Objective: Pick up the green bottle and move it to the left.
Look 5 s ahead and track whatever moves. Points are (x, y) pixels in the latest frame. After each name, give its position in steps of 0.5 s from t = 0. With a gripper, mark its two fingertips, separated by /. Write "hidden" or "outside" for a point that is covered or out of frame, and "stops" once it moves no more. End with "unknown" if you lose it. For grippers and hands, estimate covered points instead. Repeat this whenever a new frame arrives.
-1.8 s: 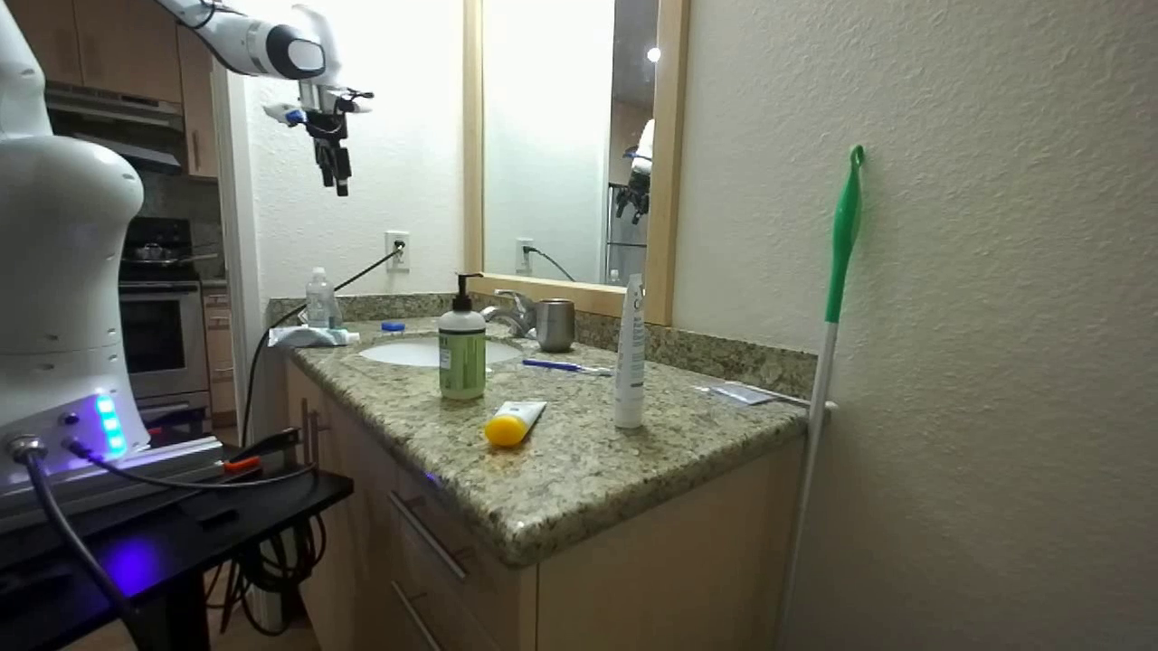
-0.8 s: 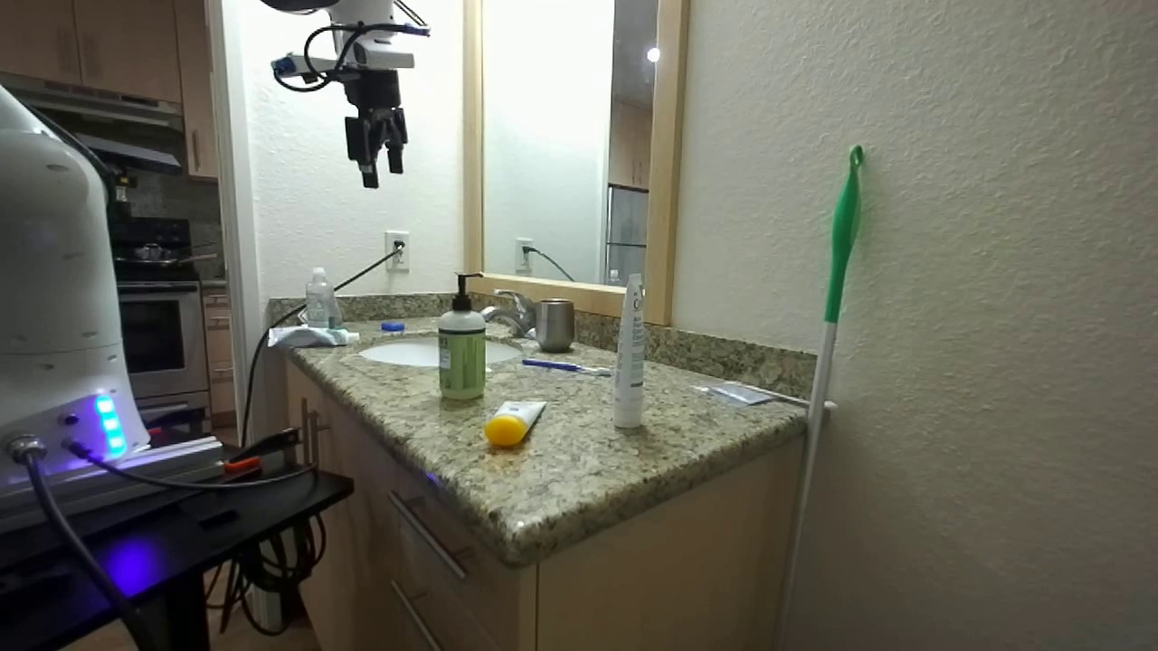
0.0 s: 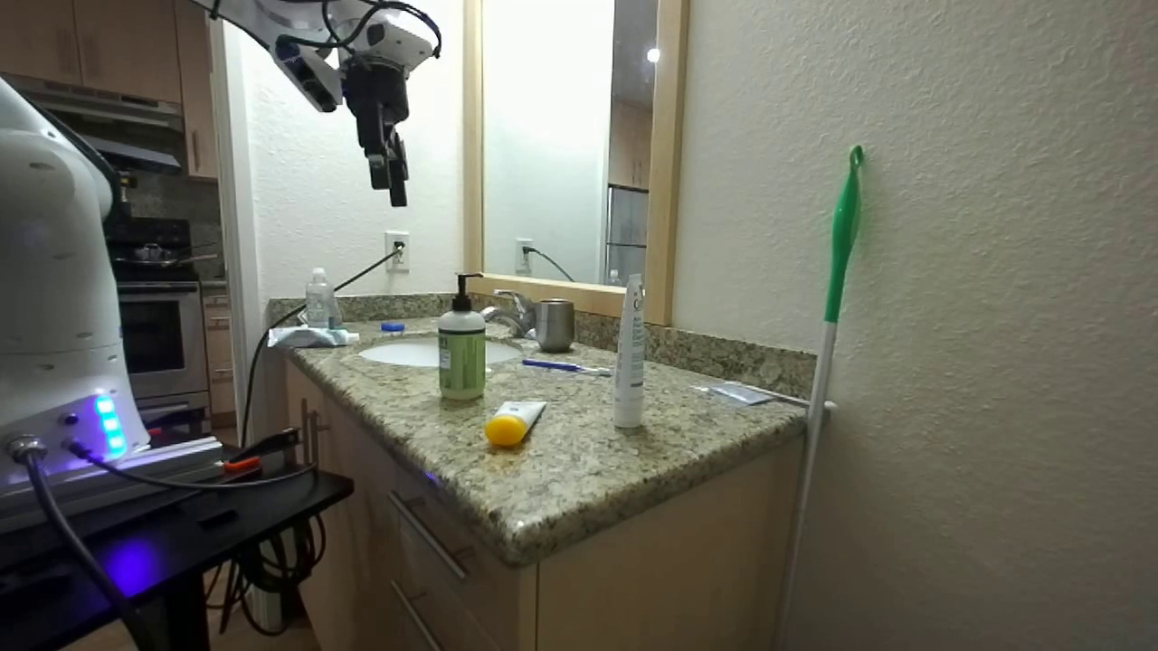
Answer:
gripper: (385, 190)/(399, 206) (464, 226)/(470, 225) (459, 265)/(469, 255) (438, 293)/(442, 287) (449, 296)/(451, 292) (457, 293)/(461, 288) (459, 299)/(461, 296) (464, 297)/(464, 296) (471, 275)/(471, 273) (458, 219)/(456, 214) (439, 230)/(445, 218)

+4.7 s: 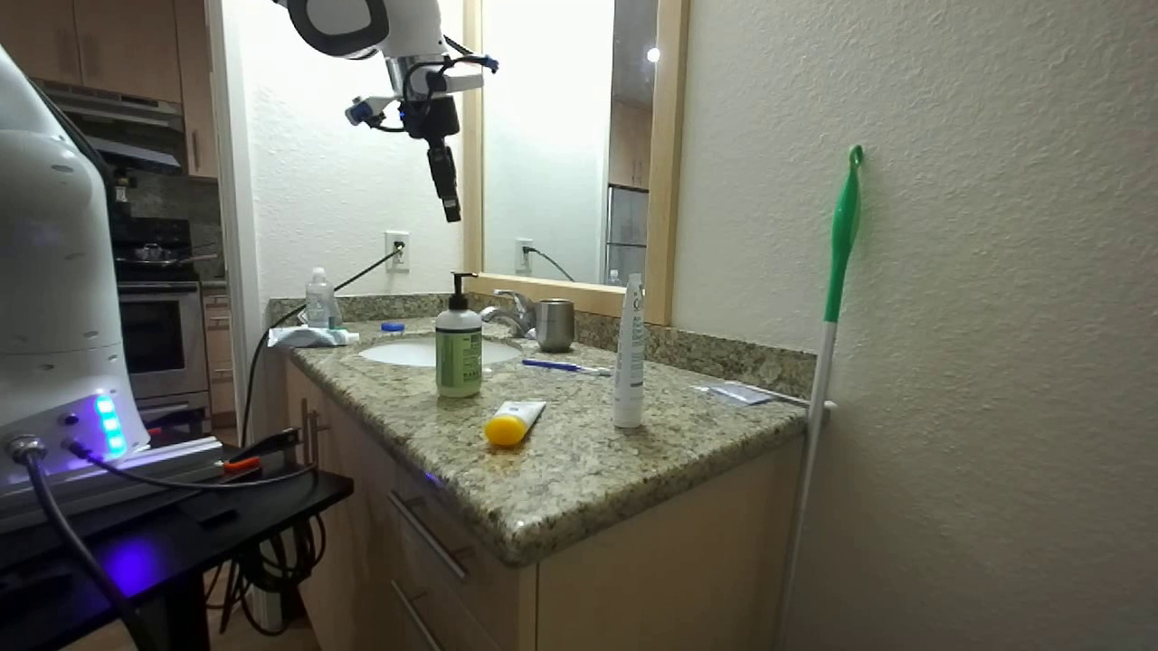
green soap pump bottle: (458, 347) (458, 347) (458, 347) (458, 347) (458, 347) (459, 347) (460, 347) (461, 347) (469, 320) (438, 273) (401, 224)
gripper: (456, 222)/(455, 214) (419, 241)/(436, 226) (426, 253)/(450, 244) (449, 286)/(474, 278) (441, 306)/(468, 299) (440, 310)/(467, 303) (443, 314)/(465, 308) (456, 313)/(465, 310) (467, 295)/(473, 293) (411, 203)/(412, 202) (389, 184)/(389, 184)

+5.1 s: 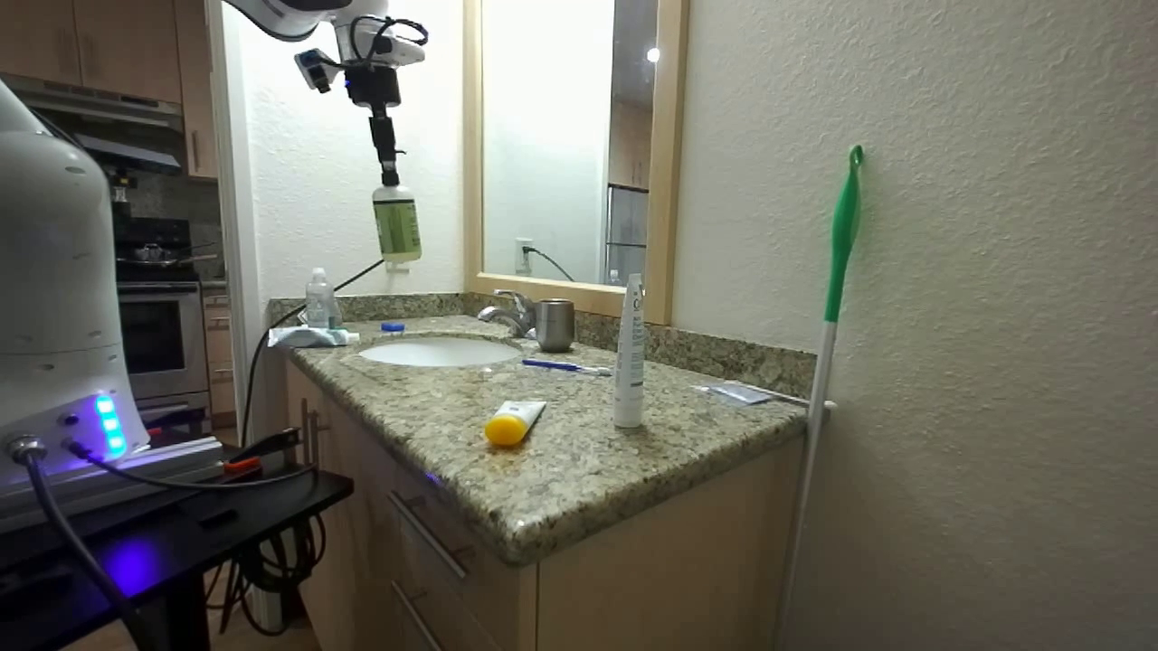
green soap pump bottle: (396, 217) (429, 247) (441, 255) (452, 263) (451, 248) (472, 249) (489, 261) (471, 266) (471, 278) (470, 290) (480, 297)
gripper: (395, 186)/(394, 186) (437, 216)/(434, 217) (441, 229)/(437, 230) (454, 239)/(450, 238) (450, 224)/(446, 222) (473, 226)/(469, 227) (493, 238)/(489, 239) (473, 249)/(468, 249) (476, 259)/(470, 258) (468, 274)/(462, 273) (482, 280)/(475, 280)

